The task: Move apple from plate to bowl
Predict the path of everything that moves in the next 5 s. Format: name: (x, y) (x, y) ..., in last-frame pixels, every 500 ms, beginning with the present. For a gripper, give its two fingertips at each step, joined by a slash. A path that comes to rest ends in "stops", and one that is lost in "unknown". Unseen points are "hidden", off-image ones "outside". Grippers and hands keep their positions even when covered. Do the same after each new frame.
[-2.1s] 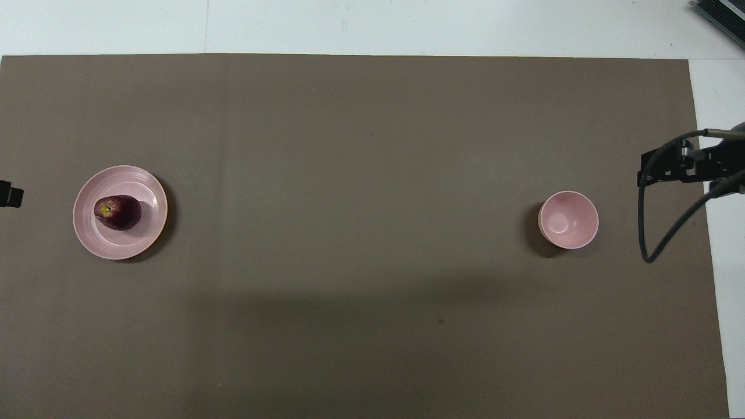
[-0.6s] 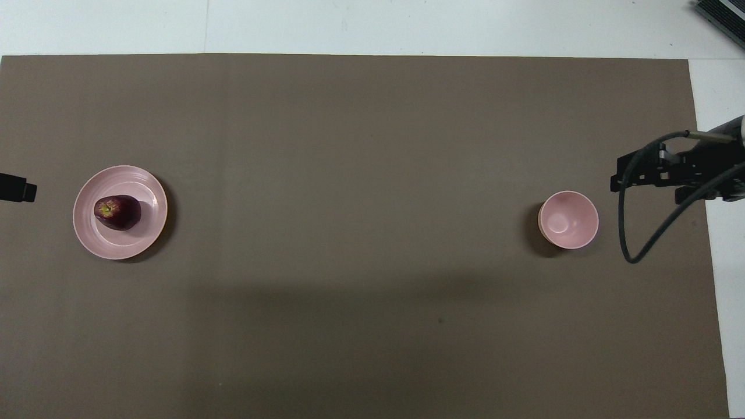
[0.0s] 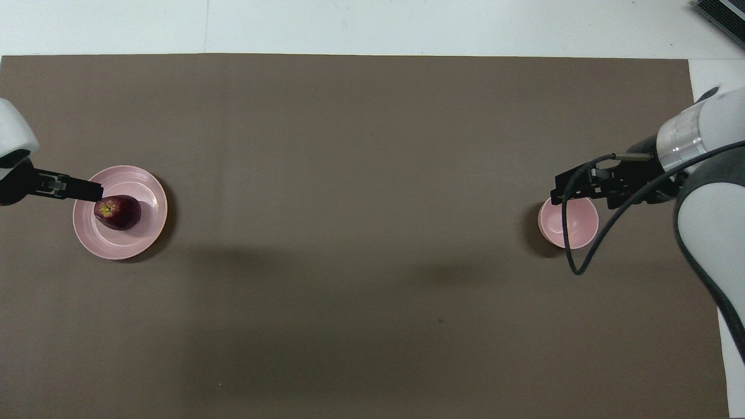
dark red apple: (118, 212) (118, 212) (118, 212) (119, 209) (127, 197) (165, 191) (219, 187) (292, 195) (327, 207) (331, 214) (329, 214)
robot's left gripper: (94, 194)/(37, 185) (114, 197)/(65, 190) (128, 211)/(84, 206) (122, 212)/(91, 208) (123, 194)/(92, 191) (184, 186)/(158, 187) (242, 180)/(223, 186) (292, 190)/(275, 197) (323, 203)/(305, 210) stops
robot's right gripper: (605, 202)/(553, 198) (554, 213)/(512, 205) (498, 218)/(465, 211) (471, 218)/(437, 212) (460, 218)/(428, 211) (447, 221)/(416, 214) (426, 221)/(393, 211) (391, 236)/(359, 206) (367, 241)/(348, 193) (348, 241)/(334, 192) (335, 236)/(323, 191)

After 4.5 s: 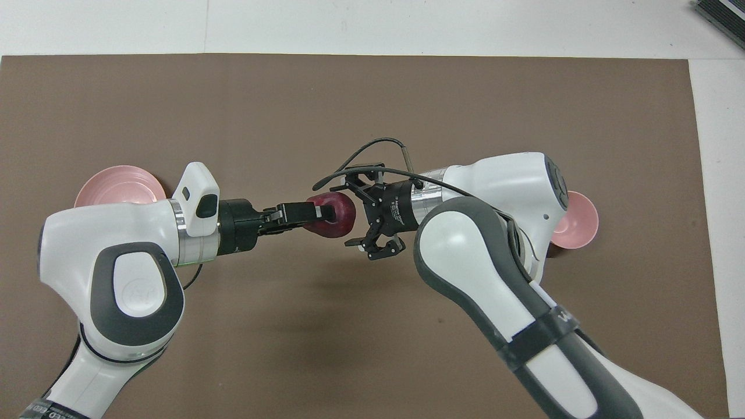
dark red apple: (331, 214) (329, 214) (328, 213) (328, 213) (340, 210) (412, 192) (467, 175) (531, 171) (561, 186) (577, 202) (565, 217)
robot's left gripper: (326, 209)/(308, 216) (324, 208)/(306, 215) (323, 207)/(305, 214) (324, 205)/(303, 214) (318, 192)/(293, 206) (286, 193)/(244, 187) (216, 192)/(168, 175) (140, 184)/(81, 168) (98, 193)/(33, 179) (87, 192)/(21, 180) (69, 208)/outside
robot's right gripper: (347, 241)/(333, 192) (335, 235)/(323, 192) (333, 233)/(322, 194) (334, 233)/(324, 194) (345, 230)/(334, 192) (422, 206)/(400, 174) (483, 178)/(450, 160) (564, 162)/(525, 165) (603, 183)/(565, 189) (582, 211)/(548, 216) (614, 199)/(566, 205)

